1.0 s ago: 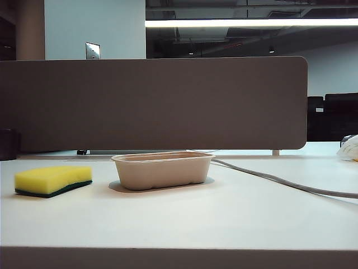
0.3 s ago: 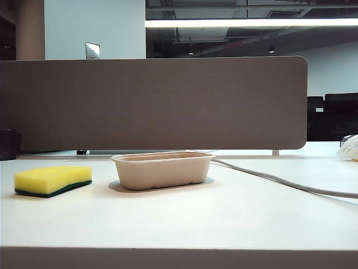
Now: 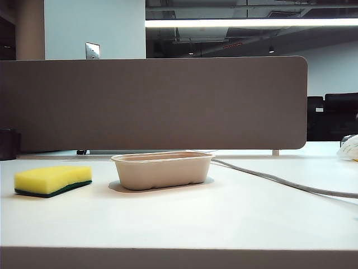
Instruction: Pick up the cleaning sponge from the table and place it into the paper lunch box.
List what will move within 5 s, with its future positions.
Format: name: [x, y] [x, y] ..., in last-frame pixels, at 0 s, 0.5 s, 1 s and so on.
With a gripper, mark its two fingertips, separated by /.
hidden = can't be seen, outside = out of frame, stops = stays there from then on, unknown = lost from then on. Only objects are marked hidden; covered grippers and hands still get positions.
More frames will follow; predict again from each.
yellow and green sponge: [53, 181] [53, 181] [55, 178] [80, 142] [104, 106] [145, 76] [156, 157] hidden hidden hidden hidden
left gripper: outside outside [38, 82]/[30, 75] [72, 82]/[66, 75] [106, 82]/[102, 76] [154, 84]/[153, 78] [155, 138]/[181, 124] [153, 29]/[170, 7] outside outside outside
right gripper: outside [344, 128]/[351, 121] [327, 132]/[335, 123] [326, 133]/[334, 125] [326, 135]/[333, 126] [325, 136]/[333, 128] [325, 136]/[333, 128] [344, 134]/[351, 127] outside outside outside

